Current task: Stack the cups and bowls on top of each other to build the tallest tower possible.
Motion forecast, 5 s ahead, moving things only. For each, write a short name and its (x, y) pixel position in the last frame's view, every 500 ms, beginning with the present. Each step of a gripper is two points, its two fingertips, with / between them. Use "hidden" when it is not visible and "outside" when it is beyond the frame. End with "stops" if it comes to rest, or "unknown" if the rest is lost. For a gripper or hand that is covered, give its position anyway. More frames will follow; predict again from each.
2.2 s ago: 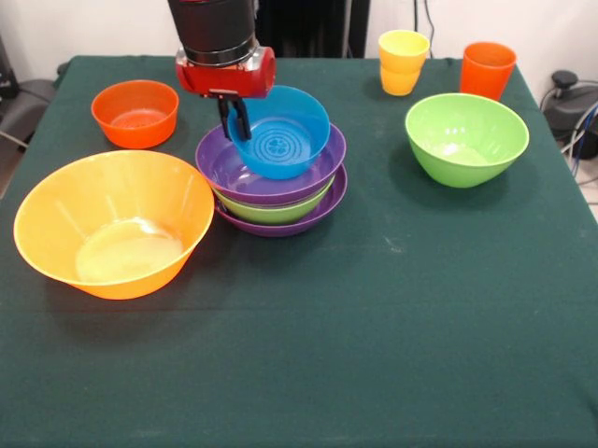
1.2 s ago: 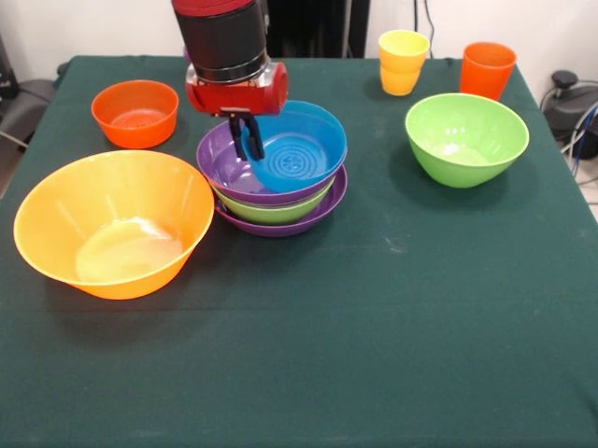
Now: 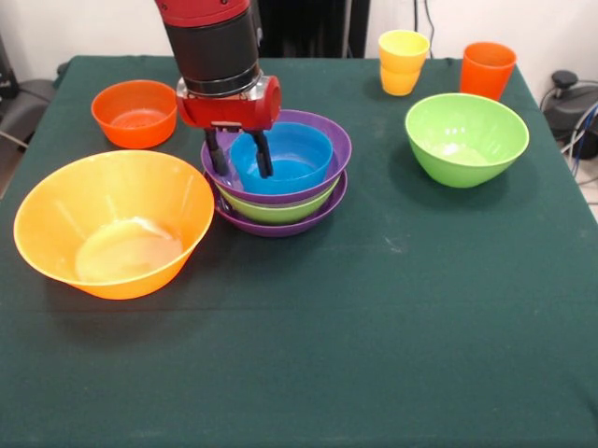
gripper: (263, 175)/(231, 173) (263, 171)/(229, 169) (240, 145)/(203, 142) (230, 121)/(191, 118) (265, 91)/(223, 88) (352, 55)/(307, 55) (414, 43)/(370, 45) (418, 66)/(376, 68) (400, 103)/(361, 103) (401, 112)/(364, 112) (421, 91)/(385, 91)

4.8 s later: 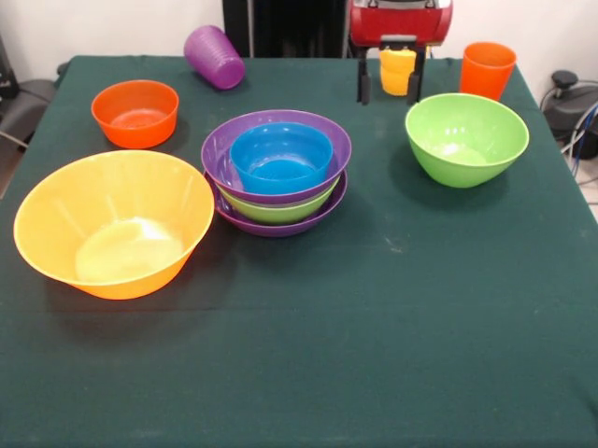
gripper: (411, 103)/(374, 103) (421, 91)/(385, 90) (403, 117)/(368, 116) (404, 130)/(371, 128) (424, 124)/(391, 122) (427, 128)/(394, 126) (423, 143)/(391, 140) (442, 141)/(411, 138) (442, 140)/(411, 137) (432, 145)/(402, 141) (425, 149)/(397, 145)

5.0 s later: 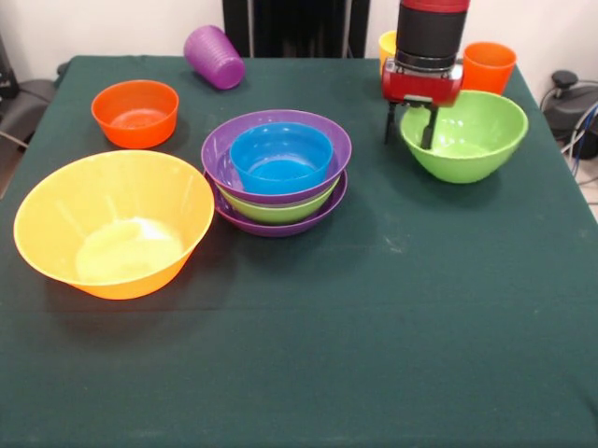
light green bowl: (463, 135) (468, 141) (469, 141) (474, 129) (473, 86) (443, 57) (382, 46) (373, 44) (381, 35) (371, 40) (360, 56)
gripper: (425, 149)/(397, 145) (418, 149)/(413, 149) (419, 148)/(415, 148) (427, 122)/(427, 122) (418, 77)/(418, 77) (381, 48)/(381, 48) (317, 34)/(317, 34) (313, 33)/(313, 33) (322, 26)/(322, 26) (308, 31)/(308, 31) (291, 52)/(291, 52)

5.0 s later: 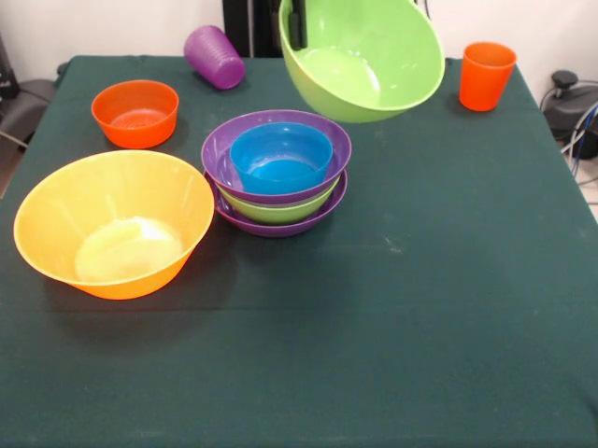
light green bowl: (361, 54) (353, 68) (337, 82) (326, 100) (322, 112) (321, 100) (293, 99) (258, 97) (240, 89) (262, 77) (275, 74)
gripper: (294, 47)/(294, 47) (285, 67)/(285, 67) (271, 86)/(271, 86) (261, 105)/(261, 105) (260, 117)/(260, 117) (261, 106)/(261, 106) (235, 102)/(235, 102) (190, 102)/(190, 102) (188, 90)/(188, 90) (212, 78)/(212, 78) (225, 78)/(225, 78)

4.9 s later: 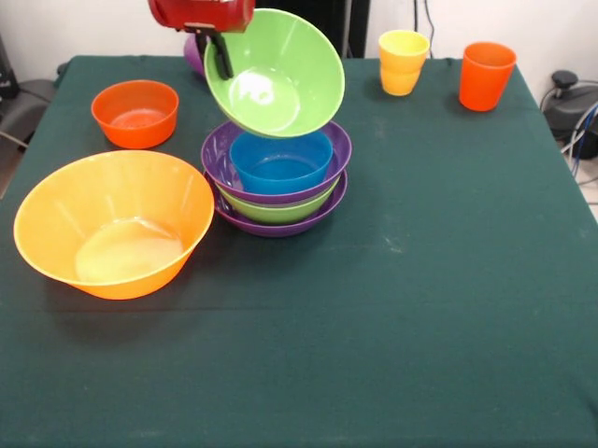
light green bowl: (274, 74) (279, 75) (284, 73) (290, 68) (294, 68) (299, 72) (305, 77) (307, 83) (301, 88) stops
gripper: (223, 77)/(223, 77) (227, 79)/(227, 79) (232, 78)/(232, 78) (238, 73)/(238, 73) (239, 73)/(239, 73) (245, 79)/(245, 79) (254, 85)/(254, 85) (252, 90)/(252, 90) (244, 95)/(244, 95) stops

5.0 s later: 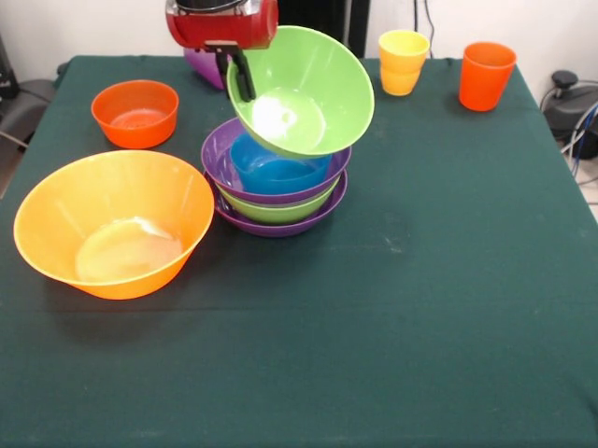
light green bowl: (300, 91) (306, 100) (304, 108) (304, 111) (306, 112) (292, 126) stops
gripper: (242, 96)/(242, 96) (245, 99)/(245, 99) (253, 107)/(253, 107) (250, 118)/(250, 118) (248, 123)/(248, 123) (255, 123)/(247, 123) (265, 122)/(231, 122) (261, 122)/(227, 122) (260, 117)/(225, 117) (254, 102)/(217, 103) (235, 82)/(198, 82)

